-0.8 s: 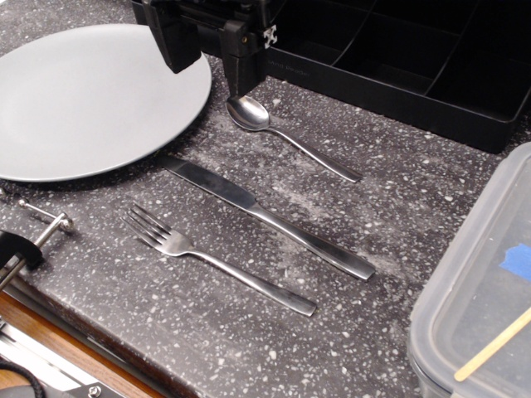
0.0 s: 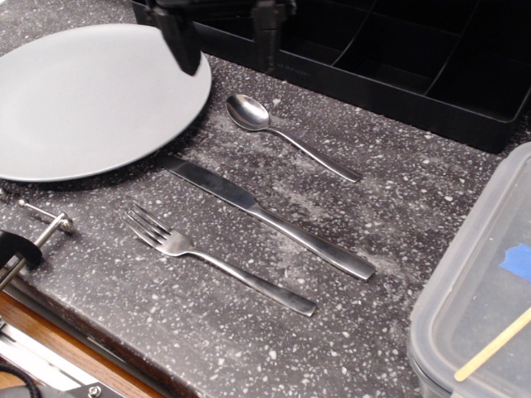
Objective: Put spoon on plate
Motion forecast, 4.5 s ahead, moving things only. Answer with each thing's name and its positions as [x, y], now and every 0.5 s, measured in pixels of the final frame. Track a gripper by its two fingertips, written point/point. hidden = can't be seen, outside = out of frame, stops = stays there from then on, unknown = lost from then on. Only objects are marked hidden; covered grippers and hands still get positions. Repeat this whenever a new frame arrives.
silver spoon: [287, 137] [287, 137] [287, 137] [287, 137] [287, 137] [279, 130] [239, 98] [157, 65] [123, 87] [116, 104]
black robot gripper: [192, 75]/[268, 73] [234, 102]/[300, 81] [276, 125]/[333, 102] [270, 141]/[324, 121] [267, 150]/[310, 135] [265, 142]/[286, 132] [234, 108]/[247, 102] [152, 71]/[163, 67] [116, 88]/[127, 85] [103, 103]/[127, 100]

